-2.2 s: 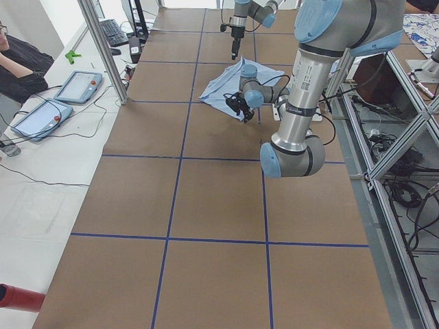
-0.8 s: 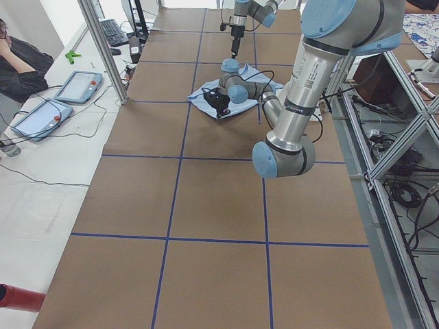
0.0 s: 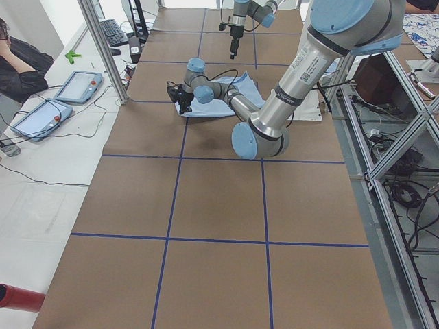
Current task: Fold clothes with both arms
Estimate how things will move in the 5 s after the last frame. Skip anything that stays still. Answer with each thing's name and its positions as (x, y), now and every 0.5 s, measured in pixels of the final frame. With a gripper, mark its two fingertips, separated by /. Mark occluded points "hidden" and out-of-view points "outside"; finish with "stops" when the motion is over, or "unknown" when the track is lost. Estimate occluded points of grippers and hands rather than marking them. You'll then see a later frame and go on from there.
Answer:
light blue shirt: (218, 97) (212, 99) (206, 101) (201, 102) stops
robot's left gripper: (181, 114)/(181, 114) (161, 114)/(161, 114) (159, 110)/(159, 110) (155, 114)/(153, 106) (163, 119)/(161, 105) (174, 113)/(172, 99) (178, 113)/(176, 99) (180, 116)/(178, 101) (182, 116)/(179, 102) stops
robot's right gripper: (232, 60)/(235, 57) (232, 60)/(234, 57) (231, 61)/(233, 57) (227, 63)/(230, 60) (222, 71)/(223, 65) (221, 74)/(219, 68) (224, 80)/(221, 73) (229, 85)/(224, 77) (234, 87)/(229, 80) (237, 86)/(233, 82) (238, 86)/(235, 82)

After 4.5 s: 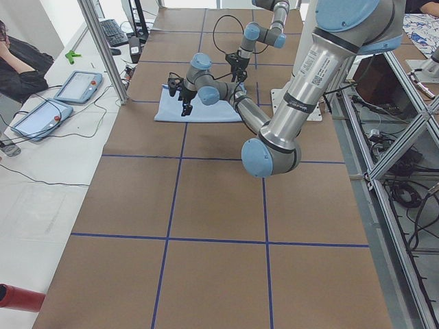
light blue shirt: (201, 103) (201, 103) (201, 103) (201, 103) (201, 103) (201, 102) (203, 101) (204, 100) (206, 99) stops
robot's right gripper: (237, 86)/(233, 82) (238, 86)/(235, 82) (240, 86)/(237, 83) (241, 87)/(238, 84) (239, 85)/(239, 85) (239, 84)/(239, 84) (237, 82)/(237, 82) (238, 79)/(238, 78) (242, 72)/(241, 70) (235, 76)/(230, 69) (222, 82)/(218, 73)

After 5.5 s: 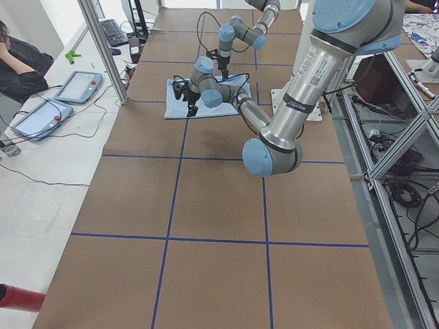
robot's left gripper: (188, 116)/(185, 102) (188, 116)/(185, 102) (188, 116)/(185, 102) (189, 116)/(186, 102) (190, 116)/(186, 102) (190, 116)/(187, 101) (191, 114)/(187, 100) (191, 112)/(187, 98) (191, 110)/(187, 95) stops
robot's right gripper: (224, 81)/(220, 71) (228, 81)/(224, 71) (231, 82)/(227, 71) (231, 81)/(228, 71) (231, 81)/(227, 70) (229, 79)/(226, 68) (226, 74)/(222, 64) (216, 69)/(213, 59) (203, 80)/(200, 70) (198, 82)/(195, 72) (197, 83)/(193, 73)

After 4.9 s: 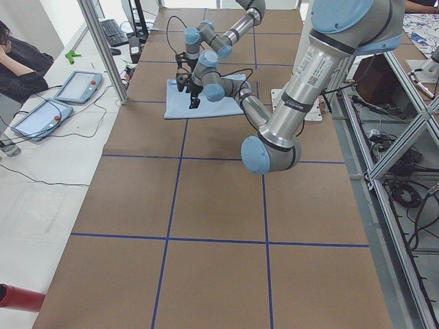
robot's left gripper: (190, 108)/(187, 94) (190, 107)/(187, 93) (191, 106)/(188, 91) (211, 102)/(204, 88) (244, 106)/(234, 95) (262, 113)/(252, 104) (261, 114)/(252, 105) (259, 113)/(252, 106) (256, 112)/(251, 107) (253, 110)/(251, 109) (253, 108)/(252, 108)
robot's right gripper: (197, 83)/(193, 73) (193, 78)/(189, 68) (189, 72)/(185, 62) (192, 70)/(189, 62) (203, 64)/(201, 58) (206, 66)/(205, 60) (206, 66)/(205, 60) (206, 66)/(205, 60) (206, 67)/(205, 60) (207, 67)/(206, 61) (209, 69)/(209, 62)

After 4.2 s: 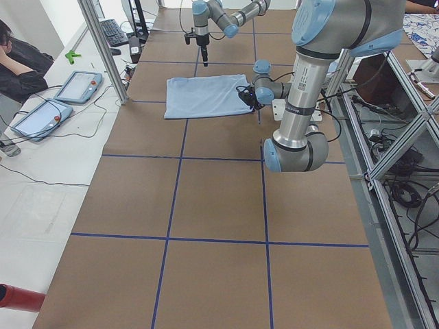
robot's right gripper: (206, 67)/(205, 60) (207, 68)/(206, 61) (212, 72)/(213, 66) (228, 82)/(232, 75) (239, 86)/(244, 78) (241, 84)/(246, 76) (242, 84)/(246, 76) (242, 84)/(246, 76) (243, 83)/(245, 79) (243, 82)/(243, 82) (242, 82)/(242, 82)

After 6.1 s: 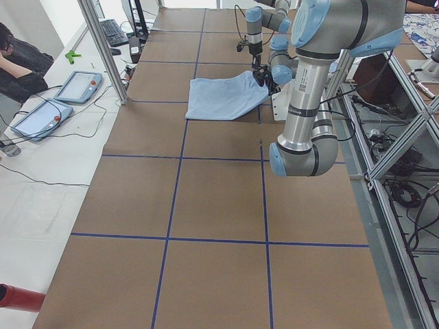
light blue shirt: (226, 97) (221, 99) (216, 99) (211, 99) (207, 99) stops
robot's left gripper: (270, 95)/(269, 95) (257, 94)/(257, 93) (235, 95)/(235, 94) (210, 98)/(210, 98) (183, 110)/(181, 105) (179, 114)/(174, 100) (183, 118)/(179, 103) stops
robot's right gripper: (258, 75)/(258, 75) (247, 74)/(247, 74) (226, 75)/(227, 75) (208, 76)/(209, 76) (189, 79)/(192, 76) (181, 76)/(189, 70) (197, 84)/(204, 76) (206, 96)/(211, 86) (202, 99)/(206, 89) (197, 96)/(200, 86) (186, 91)/(189, 82)

